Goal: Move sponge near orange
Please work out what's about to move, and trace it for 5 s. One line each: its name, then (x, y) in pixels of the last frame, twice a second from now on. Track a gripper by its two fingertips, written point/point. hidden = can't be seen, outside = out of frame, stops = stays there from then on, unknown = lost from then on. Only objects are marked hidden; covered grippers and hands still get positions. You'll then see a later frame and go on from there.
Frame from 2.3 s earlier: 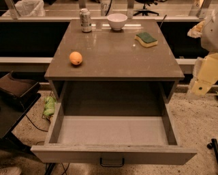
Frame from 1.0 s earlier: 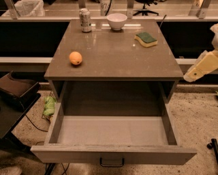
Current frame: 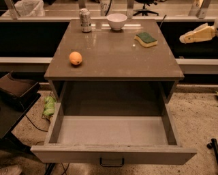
robot gripper with yellow fingers: (181, 41)/(181, 37) (169, 38)/(168, 35) (156, 35)/(156, 32) (150, 33)/(150, 31) (148, 33)/(148, 31) (146, 35)/(147, 32) (144, 36)/(145, 33) (142, 40)/(144, 36) (140, 43)/(144, 39) (140, 43)/(146, 36) (140, 43)/(146, 35)

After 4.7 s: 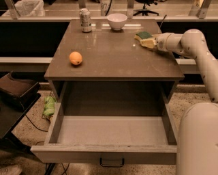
green and yellow sponge: (145, 39) (144, 38) (142, 36) (143, 30) (144, 28) (143, 35) (133, 53) (119, 56) (106, 60) (102, 60) (101, 61)
robot gripper with yellow fingers: (140, 43)/(147, 35) (140, 43)/(146, 35) (138, 41)/(144, 34) (139, 35)/(145, 27) (140, 34)/(147, 25) (139, 43)/(146, 31) (129, 59)/(137, 46) (118, 63)/(123, 49) (106, 67)/(109, 52) (103, 66)/(105, 52) (102, 66)/(104, 52)

